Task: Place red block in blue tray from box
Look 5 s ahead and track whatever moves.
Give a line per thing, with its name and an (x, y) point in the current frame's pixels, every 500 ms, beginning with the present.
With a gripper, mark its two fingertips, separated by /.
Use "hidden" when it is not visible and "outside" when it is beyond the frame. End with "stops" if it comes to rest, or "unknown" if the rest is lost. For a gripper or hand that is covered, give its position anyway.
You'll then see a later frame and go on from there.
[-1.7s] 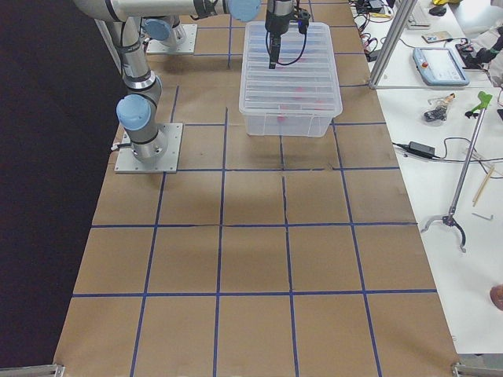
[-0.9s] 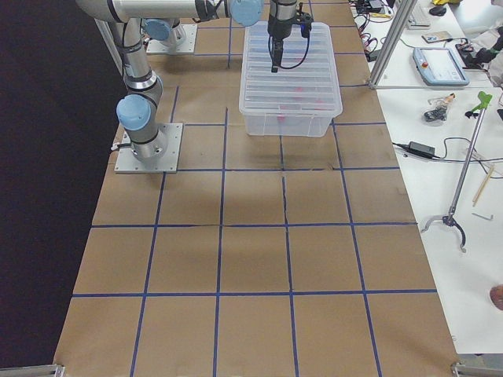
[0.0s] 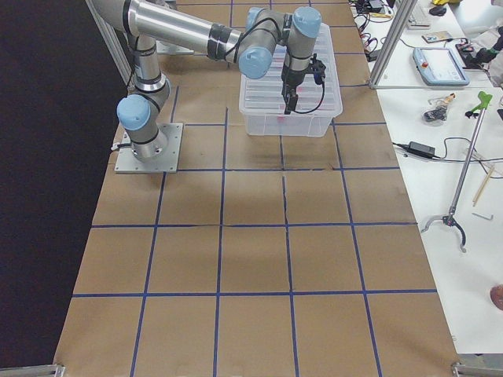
clear plastic box lid: (289, 67) (289, 67) (289, 67) (289, 70) (289, 77) (289, 84) (289, 91) (290, 97) (291, 102) stops
robot's left gripper: outside outside outside outside outside outside (290, 11)/(271, 11) (296, 34)/(278, 33) (293, 48)/(275, 47) (291, 58)/(274, 56) (287, 62)/(277, 61)
robot's right gripper: (284, 96)/(286, 114) (279, 105)/(281, 123) (277, 110)/(278, 128) (275, 116)/(278, 135) (276, 123)/(280, 141) (274, 132)/(278, 151) (272, 142)/(276, 160) (274, 152)/(280, 170) (277, 156)/(284, 175) (276, 151)/(281, 169) (271, 117)/(271, 136)

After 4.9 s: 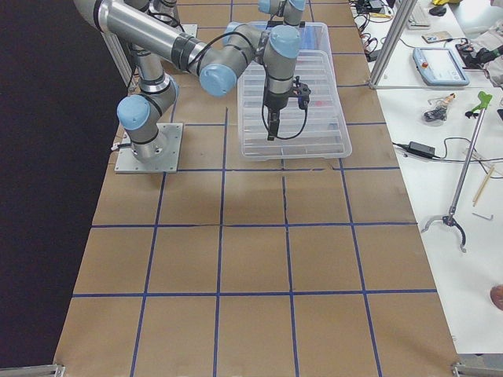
robot's left gripper: (288, 63)/(277, 61) (288, 56)/(281, 56) (285, 26)/(279, 26) (282, 5)/(276, 5) (287, 16)/(280, 16) (284, 28)/(278, 28) (283, 32)/(276, 31) (288, 25)/(274, 23) outside outside outside
robot's right gripper: (271, 123)/(271, 141) (276, 73)/(273, 90) (276, 52)/(271, 69) (277, 55)/(273, 72) (279, 84)/(279, 101) (274, 133)/(276, 155) (270, 149)/(272, 172) (264, 163)/(264, 185) (260, 168)/(258, 189) (259, 161)/(257, 183) (258, 157)/(255, 179)

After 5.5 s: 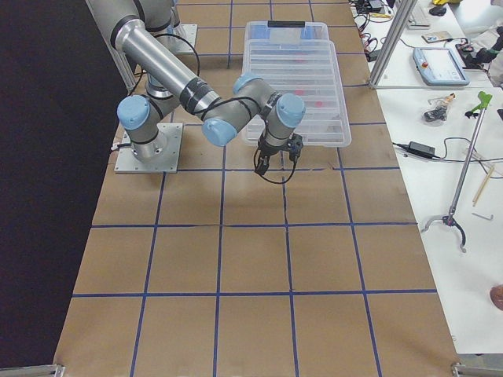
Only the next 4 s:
clear plastic box lid: (294, 90) (294, 85) (295, 80) (294, 73) (293, 71) stops
robot's right gripper: (261, 150)/(257, 171) (263, 144)/(260, 165) (265, 136)/(263, 156) (265, 126)/(266, 146) (266, 121)/(268, 141) (271, 118)/(273, 137) (279, 94)/(281, 112) (281, 55)/(280, 72) (279, 50)/(277, 66)

